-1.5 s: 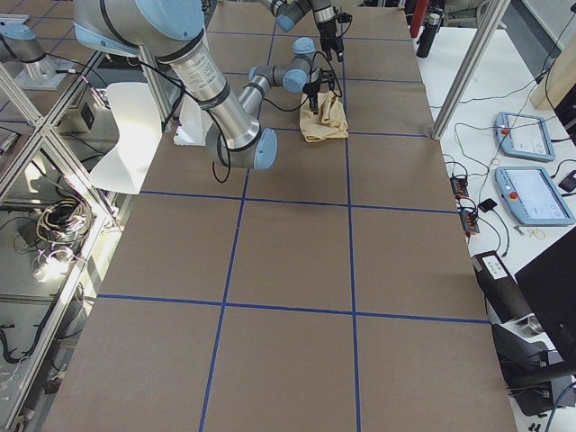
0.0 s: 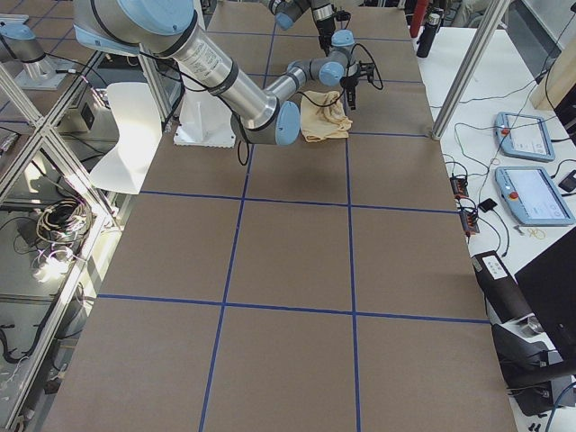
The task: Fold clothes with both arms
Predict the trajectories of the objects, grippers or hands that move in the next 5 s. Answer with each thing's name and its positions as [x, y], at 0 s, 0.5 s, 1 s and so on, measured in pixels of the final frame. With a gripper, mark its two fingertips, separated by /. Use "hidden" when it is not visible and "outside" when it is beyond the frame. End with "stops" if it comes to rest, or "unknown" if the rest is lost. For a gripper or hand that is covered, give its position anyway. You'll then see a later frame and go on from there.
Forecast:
robot's left gripper: [330, 59]/[339, 60] [331, 57]/[340, 59] [332, 57]/[341, 58] [331, 57]/[340, 58] [332, 55]/[341, 57] [339, 46]/[344, 50] [349, 32]/[353, 38] [353, 23]/[354, 30] [352, 17]/[351, 27] outside/[346, 3] outside/[331, 1]
robot's right gripper: [353, 105]/[353, 109] [329, 100]/[329, 105] [320, 106]/[320, 109] [333, 106]/[334, 108] [351, 110]/[351, 113] [362, 111]/[365, 121] [362, 139]/[364, 154] [368, 169]/[367, 186] [369, 196]/[371, 215] [356, 228]/[360, 252] [343, 257]/[349, 287]

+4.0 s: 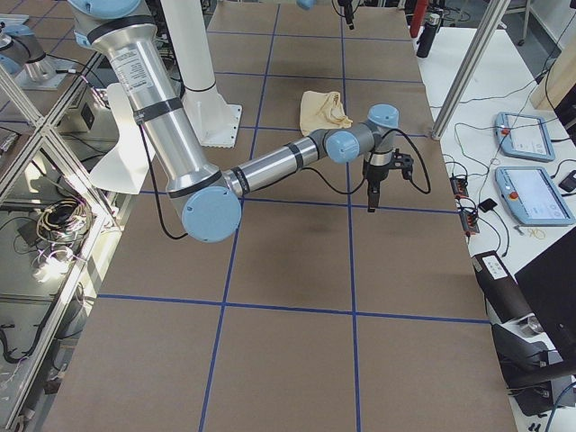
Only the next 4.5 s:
robot's left gripper: [352, 17]/[351, 27] outside/[346, 4] outside/[331, 1] outside/[324, 2] outside/[320, 1] stops
robot's right gripper: [369, 195]/[371, 214] [356, 227]/[360, 251] [343, 257]/[349, 287] [323, 272]/[327, 303] [310, 281]/[313, 313] [305, 285]/[306, 317] stops

